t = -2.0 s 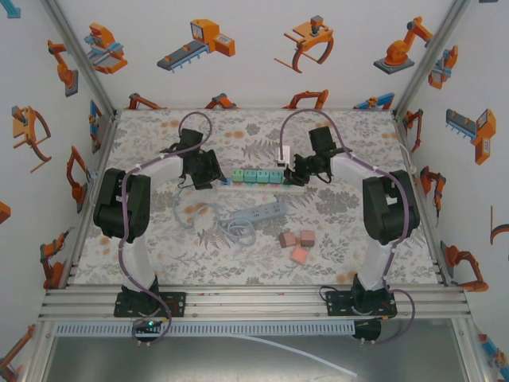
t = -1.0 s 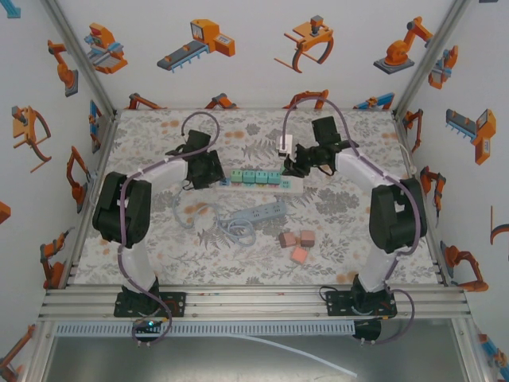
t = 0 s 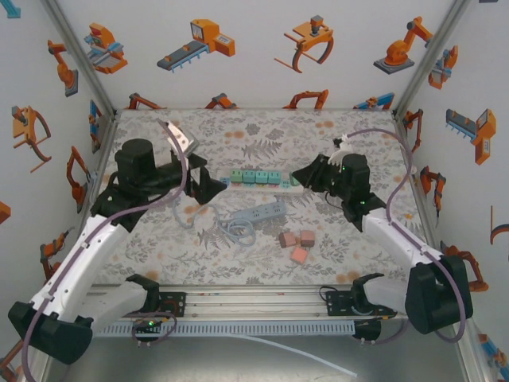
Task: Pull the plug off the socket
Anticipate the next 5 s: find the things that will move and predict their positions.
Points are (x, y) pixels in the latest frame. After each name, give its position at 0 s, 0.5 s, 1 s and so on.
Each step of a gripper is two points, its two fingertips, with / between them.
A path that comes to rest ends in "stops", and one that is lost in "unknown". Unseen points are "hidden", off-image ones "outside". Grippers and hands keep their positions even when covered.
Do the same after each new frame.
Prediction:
green cube plug: (296, 178) (297, 207) (297, 220) stops
robot's left gripper: (209, 153)/(226, 175) (239, 182)/(239, 215) (243, 193)/(241, 225) (243, 191)/(242, 223) (244, 189)/(244, 222) (228, 169)/(244, 194) (199, 154)/(225, 158) (197, 173)/(220, 167) (201, 182)/(220, 176) stops
robot's right gripper: (301, 161)/(307, 163) (300, 190)/(305, 193) (299, 204)/(304, 207) (304, 206)/(314, 211) (310, 180)/(322, 180) (290, 162)/(300, 150) (274, 155)/(279, 141) (265, 176)/(267, 163) (265, 178)/(266, 170) stops

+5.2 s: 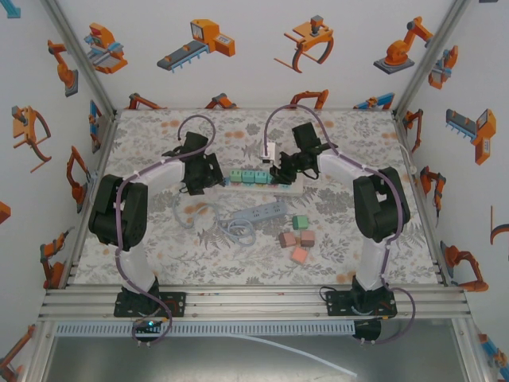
teal cube plug: (274, 177) (274, 177) (273, 174) (272, 171) (269, 160) (292, 163) (317, 176) (318, 212) (317, 223) stops
robot's left gripper: (203, 181)/(220, 175) (204, 181)/(221, 175) (207, 180)/(224, 174) (209, 179)/(226, 173) (205, 175)/(223, 171) (225, 162)/(240, 164) (259, 182)/(262, 200) (262, 189)/(260, 213) (263, 189)/(261, 213) (262, 188)/(261, 211) (258, 184)/(262, 207)
robot's right gripper: (264, 178)/(265, 170) (264, 177)/(265, 169) (263, 176)/(264, 168) (263, 171)/(264, 164) (261, 152)/(265, 145) (293, 140)/(300, 138) (324, 168)/(331, 170) (323, 202)/(329, 205) (320, 207)/(326, 210) (320, 206)/(327, 210) (326, 203)/(336, 209)

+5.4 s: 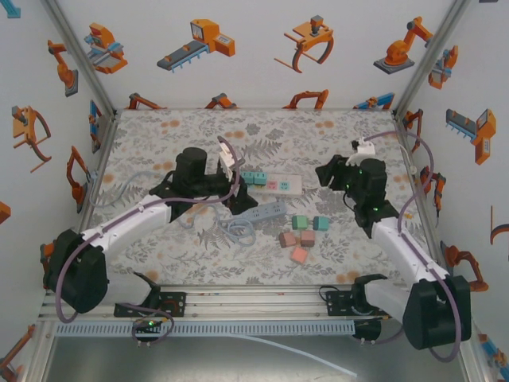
teal cube plug: (260, 178) (260, 178) (260, 178) (260, 178) (260, 178) (260, 180) (258, 178) (258, 166) (259, 144) (297, 155) (329, 208)
robot's left gripper: (249, 173)/(261, 195) (219, 156)/(241, 168) (205, 160)/(229, 161) (203, 171)/(222, 168) (206, 182)/(221, 178) (206, 180)/(222, 175) (206, 178)/(222, 173) (205, 178)/(221, 173) (203, 159)/(220, 156) (227, 153)/(240, 163) (255, 183)/(254, 209)
robot's right gripper: (324, 157)/(336, 159) (278, 157)/(286, 145) (258, 167)/(261, 153) (251, 182)/(251, 172) (251, 182)/(251, 173) (250, 184)/(250, 176) (248, 180)/(249, 171) (247, 173)/(248, 165) (254, 135)/(259, 129) (312, 140)/(318, 142) (334, 195)/(341, 198)

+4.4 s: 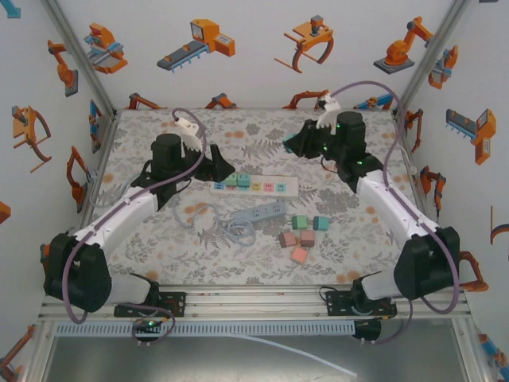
teal cube plug: (290, 145) (323, 197) (327, 231) (324, 236) (324, 236) (326, 235) stops
robot's left gripper: (217, 153)/(232, 157) (250, 177)/(253, 201) (257, 189)/(255, 214) (258, 191)/(255, 215) (258, 193)/(256, 217) (255, 188)/(256, 214) (228, 164)/(244, 186) (195, 154)/(219, 162) (184, 162)/(207, 159) (191, 174)/(210, 167) (196, 178)/(214, 172)
robot's right gripper: (290, 129)/(297, 129) (332, 175)/(339, 178) (332, 217)/(338, 222) (327, 221)/(333, 226) (328, 221)/(338, 230) (330, 189)/(343, 195) (283, 172)/(296, 160) (245, 158)/(252, 142) (234, 168)/(238, 154) (232, 171)/(234, 160) (230, 179)/(231, 166)

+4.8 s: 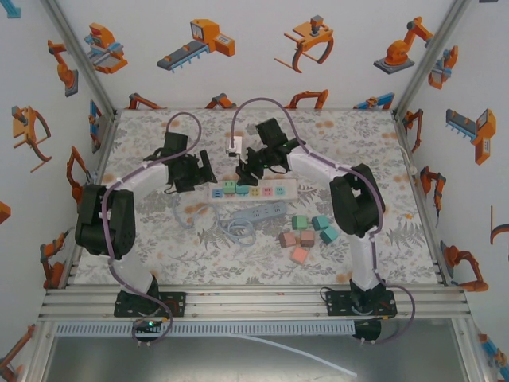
teal cube plug: (242, 187) (242, 188) (242, 188) (242, 189) (243, 189) (245, 190) (246, 188) (247, 183) (257, 174) (281, 166) (315, 198)
robot's left gripper: (195, 177)/(213, 171) (203, 182)/(218, 177) (206, 184)/(218, 180) (207, 184)/(219, 180) (206, 184)/(219, 180) (206, 183)/(218, 179) (205, 182)/(218, 178) (207, 180)/(219, 178) (207, 180)/(221, 177) (206, 160)/(220, 159) (234, 168)/(241, 186)
robot's right gripper: (231, 178)/(232, 166) (231, 183)/(231, 170) (233, 190)/(233, 180) (233, 188)/(232, 181) (234, 187)/(234, 179) (236, 190)/(237, 182) (237, 186)/(238, 178) (239, 183)/(240, 175) (238, 174)/(239, 166) (269, 150)/(275, 145) (326, 179)/(332, 180)

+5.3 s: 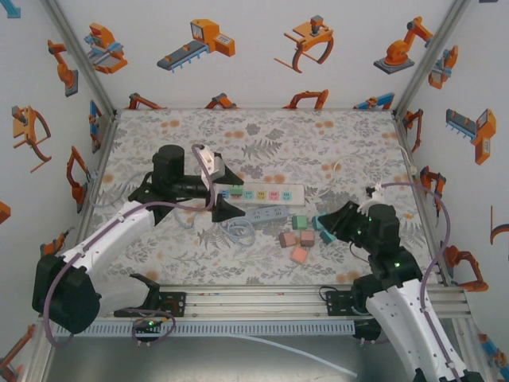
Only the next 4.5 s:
teal cube plug: (321, 223) (318, 253) stops
robot's left gripper: (245, 179)/(245, 207) (248, 191)/(243, 222) (250, 197)/(243, 228) (249, 193)/(246, 223) (249, 190)/(247, 221) (240, 177)/(246, 206) (190, 151)/(213, 154) (187, 161)/(210, 157) (203, 182)/(222, 179) (212, 185)/(227, 184)
robot's right gripper: (329, 207)/(335, 210) (323, 236)/(329, 240) (319, 238)/(326, 243) (325, 235)/(336, 241) (306, 195)/(318, 190) (260, 200)/(263, 185) (234, 195)/(235, 180) (227, 192)/(228, 180) stops

